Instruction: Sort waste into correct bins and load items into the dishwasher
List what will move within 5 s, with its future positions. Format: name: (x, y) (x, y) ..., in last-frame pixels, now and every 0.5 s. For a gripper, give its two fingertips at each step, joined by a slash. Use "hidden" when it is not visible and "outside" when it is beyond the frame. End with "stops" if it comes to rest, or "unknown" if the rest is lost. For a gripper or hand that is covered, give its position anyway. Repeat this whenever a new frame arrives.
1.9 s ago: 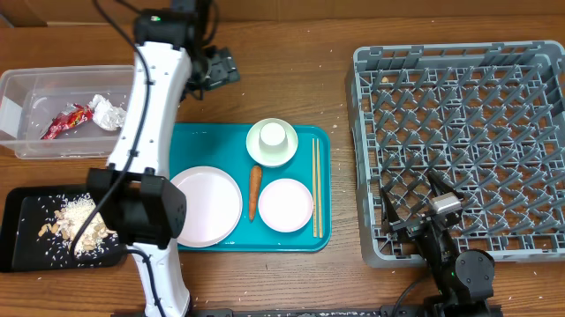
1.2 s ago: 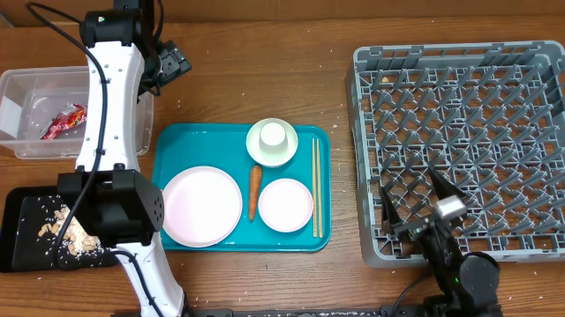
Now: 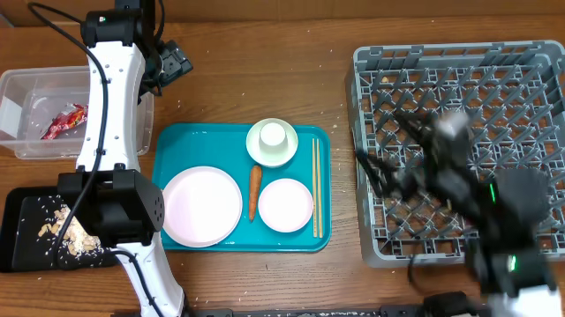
white cup: (273, 136) (273, 136) (273, 136) hidden hidden hidden hidden hidden (409, 60) (456, 89) (491, 110)
right gripper: (358, 154)/(396, 114) (265, 117)/(290, 136) (260, 139)/(284, 130) (258, 142)/(285, 133) (258, 144)/(286, 135) (262, 144)/(284, 136) (269, 140)/(288, 133) (283, 130)/(302, 123) (369, 90)/(375, 71) (460, 99)/(458, 75) (458, 123)/(459, 102)

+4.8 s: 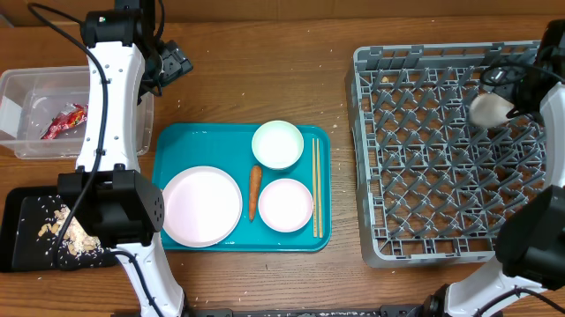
pale green bowl: (277, 144) (277, 144) (277, 144) (277, 144) (277, 144) (296, 116) (362, 86) (398, 86) (397, 92) (399, 92) (410, 106)
right gripper: (500, 119)/(496, 95) (396, 129)/(405, 113) (293, 139)/(313, 130) (252, 148)/(273, 143) (254, 157)/(266, 152) (273, 125)/(282, 122) (349, 83)/(355, 78) (401, 78)/(403, 73) (405, 85)/(406, 80) (406, 85)/(406, 80) (439, 93)/(433, 76)

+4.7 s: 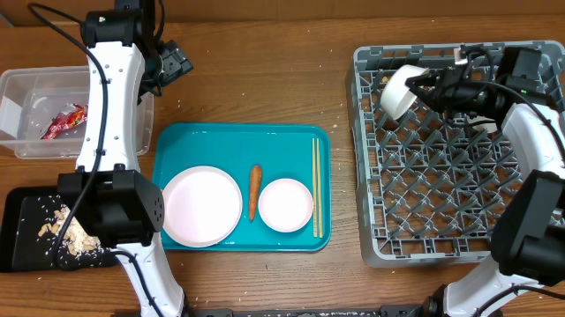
pale green bowl: (402, 92) (415, 115) (419, 126) stops
pink bowl: (285, 205) (285, 205) (285, 205) (285, 205) (286, 205) (287, 205) (291, 206) (344, 173) (397, 141) (427, 142) (434, 155)
right gripper: (407, 85)/(408, 79) (461, 97)/(449, 74) (411, 107)/(399, 82) (305, 143)/(321, 138) (265, 174)/(292, 180) (261, 192)/(282, 195) (263, 207)/(273, 209) (320, 168)/(327, 167) (376, 130)/(381, 125) (418, 130)/(420, 124) (434, 145)/(435, 140)

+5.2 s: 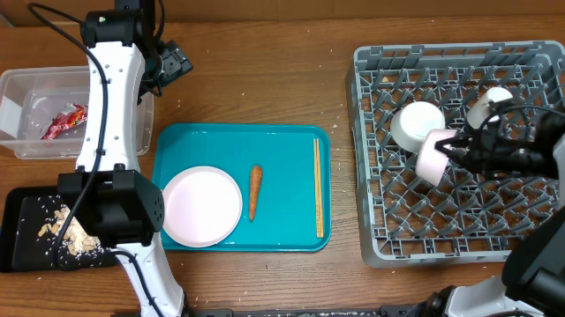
pink bowl: (435, 157) (448, 177) (455, 191) stops
wooden chopstick: (316, 188) (316, 188) (316, 188) (316, 188) (316, 188) (316, 188) (316, 188) (313, 188) (309, 190) (311, 186) (346, 129)
right gripper: (436, 148)/(437, 143) (482, 165)/(470, 139) (498, 171)/(478, 138) (423, 163)/(411, 134) (322, 166)/(341, 152) (277, 178)/(322, 180) (282, 182)/(323, 182) (290, 184)/(318, 184) (301, 187)/(311, 186) (307, 180)/(315, 180) (343, 120)/(350, 120)

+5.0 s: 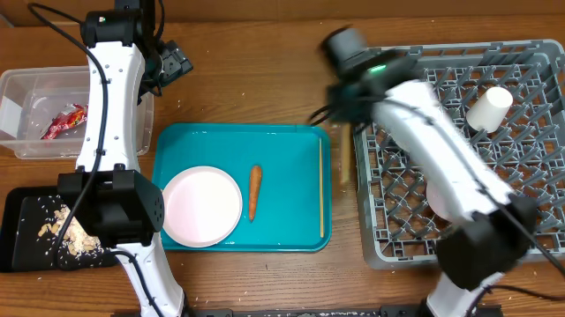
wooden chopstick: (346, 129) (393, 109) (373, 143) stops
wooden chopstick: (321, 188) (321, 188) (321, 188) (321, 188) (321, 188) (321, 187) (317, 185) (313, 183) (342, 153) (384, 120) (369, 126)
right gripper: (343, 120)/(350, 120) (390, 95)/(402, 95) (372, 107)/(414, 111) (338, 119)/(382, 125) (285, 147)/(340, 151) (287, 159)/(337, 159) (295, 160)/(328, 160) (303, 161)/(320, 161) (339, 133)/(348, 133) (384, 97)/(401, 98) (374, 94)/(419, 95)

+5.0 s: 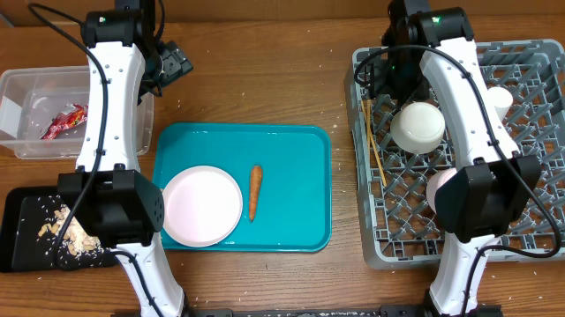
left gripper: (185, 70)/(150, 90) (185, 70)/(150, 90) (185, 70)/(150, 90) (185, 70)/(150, 90) (185, 70)/(150, 90) (220, 92)/(179, 107) (255, 113)/(207, 125) (284, 144)/(235, 143) (286, 170)/(237, 166) (277, 179)/(240, 175) (271, 181)/(247, 178)
right gripper: (373, 93)/(420, 95) (298, 111)/(353, 116) (242, 136)/(302, 137) (308, 107)/(368, 119) (374, 77)/(434, 100) (386, 72)/(440, 99) (399, 66)/(445, 97) (403, 63)/(447, 97) stops

